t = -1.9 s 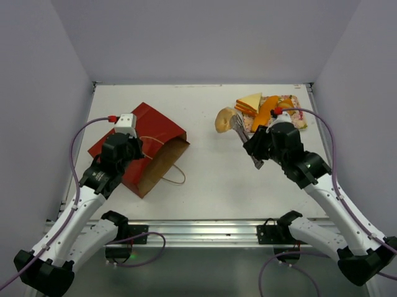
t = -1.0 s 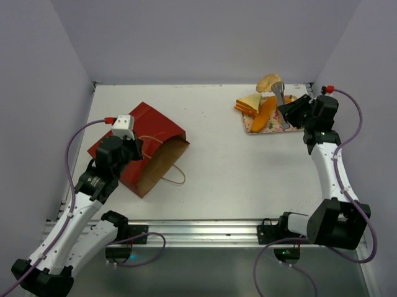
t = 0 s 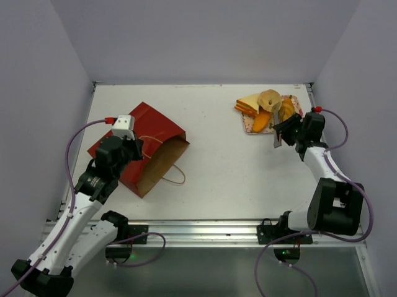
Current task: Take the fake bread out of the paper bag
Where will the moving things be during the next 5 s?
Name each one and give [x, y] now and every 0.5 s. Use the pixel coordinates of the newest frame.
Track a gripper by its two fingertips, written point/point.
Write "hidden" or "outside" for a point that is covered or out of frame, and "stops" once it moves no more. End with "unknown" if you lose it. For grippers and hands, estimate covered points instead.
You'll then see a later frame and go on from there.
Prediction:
red paper bag: [140, 150] [140, 150] [140, 150] [140, 150] [140, 150] [140, 150] [140, 150] [141, 150] [145, 154] stops
metal tongs: [277, 126] [277, 127] [279, 125] [269, 136] [237, 155] [212, 166] [191, 173] [174, 173] [169, 172] stops
robot's left gripper: [142, 140]/[142, 140] [142, 140]/[142, 140] [142, 140]/[142, 140] [144, 141]/[144, 141] [145, 141]/[145, 141] [145, 141]/[145, 141] [148, 142]/[148, 142] [151, 143]/[151, 143] [157, 145]/[157, 145] [161, 148]/[161, 148] [160, 148]/[160, 148]
robot's right gripper: [274, 127]/[279, 133] [275, 128]/[281, 135] [277, 128]/[284, 134] [266, 140]/[274, 145] [234, 159]/[242, 160] [210, 176]/[217, 174] [192, 180]/[199, 179] [174, 176]/[181, 175] [170, 175]/[177, 175] [168, 174]/[176, 174] [172, 177]/[180, 176]

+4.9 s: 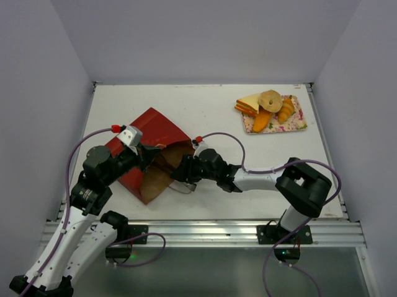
red paper bag: [146, 155] [146, 156] [146, 156] [146, 156] [143, 157] [139, 156] [133, 155] [131, 154] [127, 154] [121, 155] [121, 154]
metal tongs: [169, 171] [169, 173] [167, 174] [165, 175] [167, 174] [183, 168] [206, 161] [218, 159] [212, 163] [198, 163] [224, 150]
orange ring-shaped bread: hidden hidden hidden hidden hidden hidden [179, 147] [188, 146] [182, 152] [165, 155] [200, 139]
brown bread slice: hidden hidden hidden hidden hidden hidden [167, 154] [173, 152] [167, 157] [148, 171] [157, 180]
robot's left gripper: [160, 148]/[160, 148] [160, 148]/[160, 148] [161, 148]/[161, 148] [161, 148]/[161, 148] [153, 144]/[153, 144] [142, 144]/[142, 144] stops
robot's right gripper: [171, 176]/[179, 175] [172, 177]/[180, 176] [170, 180]/[177, 179] [167, 181]/[172, 181] [168, 180]/[173, 179] [179, 178]/[183, 177] [204, 165]/[209, 165] [219, 163]/[224, 164] [216, 165]/[221, 165] [196, 167]/[201, 167] [219, 160]/[225, 159]

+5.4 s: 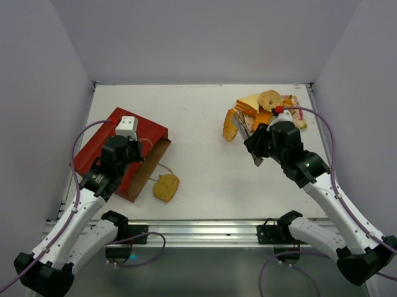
metal tongs: [247, 139] [270, 116] [296, 106] [305, 117] [303, 133] [295, 141] [281, 141] [267, 144] [246, 159] [225, 175] [210, 189]
orange ring-shaped bread: [231, 125] [250, 100] [276, 86] [290, 96] [292, 108] [292, 114] stops
robot's right gripper: [246, 141]/[252, 142] [263, 120]/[268, 123] [296, 104]/[299, 108] [305, 118]/[307, 123] [300, 135]/[302, 140] [295, 144]/[298, 150] [290, 148]/[294, 155] [264, 143]/[269, 148] [248, 150]/[254, 153] [226, 176]/[232, 177] [211, 193]/[218, 193]

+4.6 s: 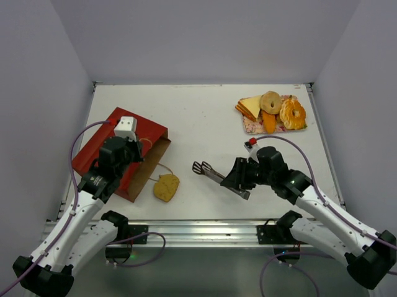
red paper bag: [122, 154] [122, 154] [121, 154] [121, 154] [121, 154] [121, 154] [121, 154] [122, 154] [128, 156] [140, 160] [151, 161]
metal tongs: [221, 180] [207, 190] [200, 191] [197, 192] [197, 188] [206, 169] [227, 148] [251, 135] [269, 126] [274, 125] [274, 126]
brown bread slice: [166, 187] [166, 187] [166, 187] [165, 187] [164, 183] [174, 161] [197, 136] [226, 122] [251, 114] [260, 113] [260, 115]
robot's left gripper: [142, 143]/[142, 143] [142, 143]/[142, 143] [142, 143]/[142, 143] [141, 143]/[141, 143] [141, 143]/[141, 143] [141, 143]/[141, 143] [141, 143]/[141, 143] [144, 144]/[144, 144] [155, 145]/[155, 145] [173, 156]/[173, 156] [185, 153]/[185, 153]
robot's right gripper: [221, 183]/[228, 184] [205, 195]/[212, 195] [199, 195]/[206, 196] [197, 197]/[201, 197] [197, 193]/[201, 194] [203, 174]/[207, 175] [227, 148]/[231, 150] [254, 135]/[258, 137] [270, 127]/[274, 129] [271, 128]/[276, 131] [270, 128]/[277, 132]

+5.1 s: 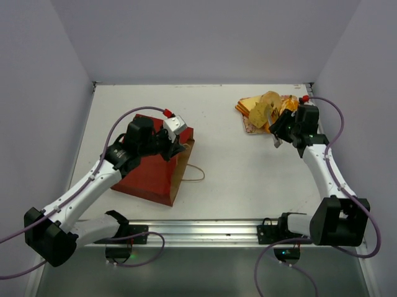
red paper bag: [154, 160] [154, 161] [153, 159] [153, 158] [153, 158] [153, 158] [150, 155] [155, 145] [154, 136] [149, 130] [143, 125]
metal tongs: [274, 126] [271, 127] [247, 135] [230, 141] [219, 147] [213, 143] [207, 142] [212, 143] [212, 153] [206, 150] [199, 142]
brown bread slice: [261, 115] [255, 120] stops
robot's left gripper: [185, 148]/[185, 148] [188, 154]/[188, 154] [179, 142]/[179, 142] [178, 142]/[178, 142] [176, 140]/[176, 140] [174, 140]/[174, 140] [172, 138]/[172, 138] [165, 134]/[165, 134] [156, 126]/[156, 126] [152, 121]/[152, 121] [143, 117]/[145, 117]
robot's right gripper: [270, 128]/[278, 132] [269, 130]/[277, 132] [244, 140]/[251, 140] [223, 152]/[229, 149] [217, 154]/[223, 150] [215, 147]/[220, 144] [207, 146]/[209, 145] [216, 145]/[218, 144] [214, 159]/[216, 158] [209, 157]/[211, 156] [199, 146]/[201, 145]

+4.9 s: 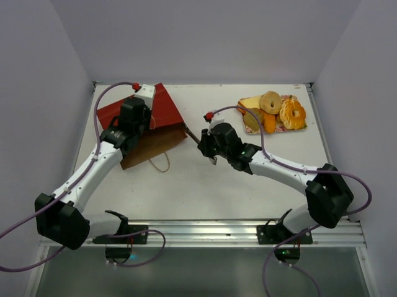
red paper bag: [143, 126] [145, 124] [147, 122] [148, 114] [145, 110] stops
metal tongs: [198, 142] [202, 144] [205, 146] [212, 150] [221, 148] [222, 140] [221, 139] [221, 142] stops
robot's left gripper: [143, 117]/[145, 117] [135, 115]/[151, 118] [136, 110]/[152, 112] [137, 102]/[154, 102] [133, 99]/[155, 99] [135, 127]/[156, 127] [134, 140]/[154, 138] [138, 148]/[157, 146] [141, 148]/[159, 147] [143, 149]/[161, 149] [144, 151]/[162, 152]
robot's right gripper: [199, 146]/[202, 145] [201, 147]/[204, 146] [205, 150]/[211, 148] [212, 156]/[218, 154] [220, 151]/[227, 150] [219, 144]/[226, 143] [218, 142]/[226, 141] [217, 146]/[226, 145] [215, 150]/[228, 149] [212, 147]/[232, 146] [225, 146]/[246, 144]

